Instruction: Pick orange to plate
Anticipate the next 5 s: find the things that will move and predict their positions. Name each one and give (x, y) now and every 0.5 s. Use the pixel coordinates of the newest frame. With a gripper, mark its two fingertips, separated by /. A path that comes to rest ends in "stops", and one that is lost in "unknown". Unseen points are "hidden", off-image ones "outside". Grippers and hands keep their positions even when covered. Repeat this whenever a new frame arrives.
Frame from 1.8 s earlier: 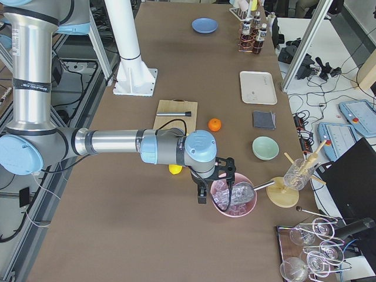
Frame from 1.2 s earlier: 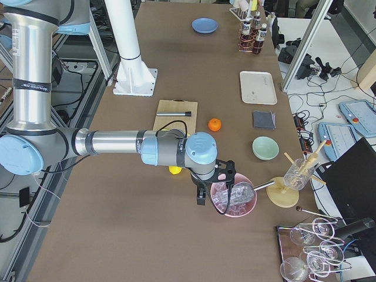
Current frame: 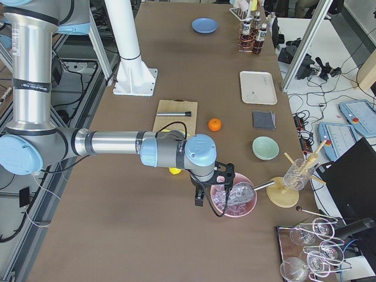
robot's left gripper: outside outside outside outside outside outside outside outside/(207, 1) (208, 7)/(205, 10) (205, 15)/(201, 19) (205, 18)/(201, 21)
robot's right gripper: (204, 178)/(201, 200) (204, 178)/(201, 200) (204, 178)/(201, 200) (204, 178)/(201, 200) (205, 177)/(202, 199) (205, 177)/(202, 199) (205, 177)/(203, 199) (207, 175)/(205, 197) (209, 169)/(208, 191) (210, 166)/(210, 188) (210, 165)/(210, 187)

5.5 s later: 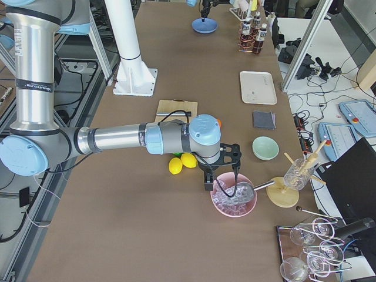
blue plate: (204, 25) (204, 27) (203, 28) (206, 24) (203, 44) (201, 61) (198, 77) (198, 83) stops
robot's left gripper: (204, 21)/(201, 23) (203, 24)/(203, 24) (206, 22)/(206, 22) (206, 20)/(206, 20) (203, 37)/(203, 37) (196, 58)/(196, 58) (194, 72)/(194, 72) (196, 73)/(196, 75) (199, 68)/(200, 71) (203, 61)/(204, 64) (207, 57)/(206, 61)
robot's right gripper: (211, 165)/(210, 186) (211, 164)/(211, 186) (211, 163)/(211, 185) (212, 162)/(212, 183) (215, 159)/(215, 179) (221, 144)/(220, 163) (226, 132)/(224, 149) (227, 122)/(226, 138) (225, 113)/(225, 128) (219, 109)/(218, 122) (216, 112)/(216, 124)

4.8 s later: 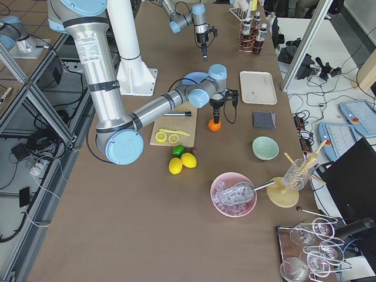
orange: (214, 125) (214, 125) (214, 125) (214, 125) (213, 110) (211, 96) (209, 87) (205, 84) (202, 81) stops
robot's left gripper: (205, 58)/(205, 62) (209, 54)/(207, 58) (211, 49)/(209, 54) (214, 45)/(212, 50) (218, 39)/(216, 44) (224, 25)/(220, 30) (226, 13)/(222, 19) (225, 6)/(220, 12) (225, 5)/(221, 10) (226, 1)/(221, 7) outside/(218, 1)
robot's right gripper: (216, 111)/(216, 123) (215, 114)/(215, 126) (214, 118)/(214, 130) (212, 119)/(212, 131) (215, 109)/(216, 119) (210, 87)/(209, 96) (197, 75)/(196, 83) (198, 74)/(197, 82) (199, 77)/(198, 85) (199, 75)/(198, 84) (206, 72)/(205, 82)

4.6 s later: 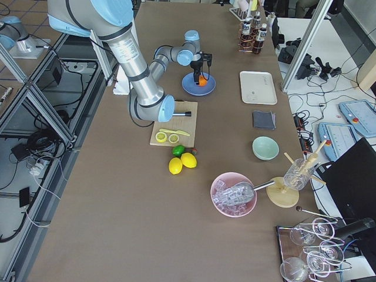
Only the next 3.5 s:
robot's left gripper: outside/(221, 5) outside/(217, 0) outside outside/(209, 1) outside/(204, 3) outside outside outside
robot's right gripper: (201, 73)/(199, 83) (208, 76)/(208, 87) (215, 109)/(217, 123) (210, 171)/(214, 193) (200, 194)/(200, 217) (203, 197)/(203, 220) (210, 197)/(210, 220) (214, 190)/(213, 212)

